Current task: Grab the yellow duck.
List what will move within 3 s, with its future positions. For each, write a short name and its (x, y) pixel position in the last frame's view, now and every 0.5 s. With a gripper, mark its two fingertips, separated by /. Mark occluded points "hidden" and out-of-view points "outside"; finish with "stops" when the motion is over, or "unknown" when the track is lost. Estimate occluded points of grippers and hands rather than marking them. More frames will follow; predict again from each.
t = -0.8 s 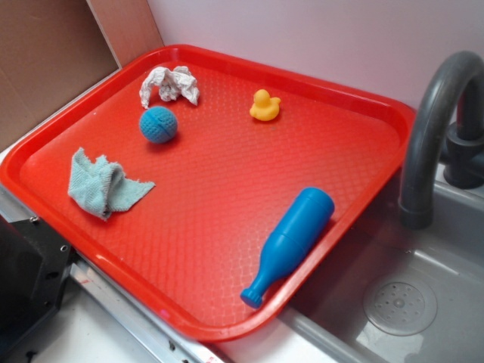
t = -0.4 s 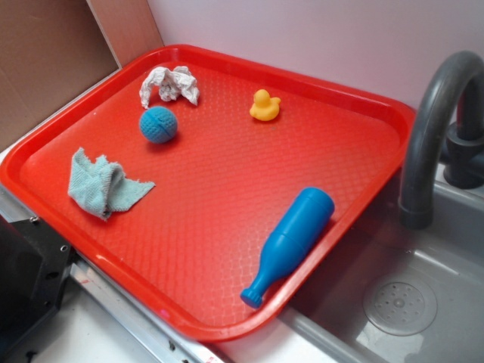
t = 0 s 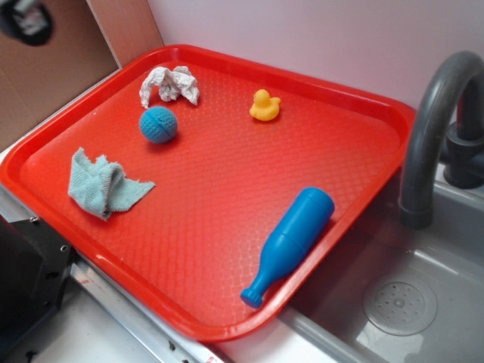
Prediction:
robot's right gripper: (13, 21)/(52, 33) (130, 39)/(175, 51) (198, 46)/(245, 56) (234, 70)/(277, 79) (243, 92)/(283, 101) (245, 106)/(284, 119) (252, 107)/(280, 118)

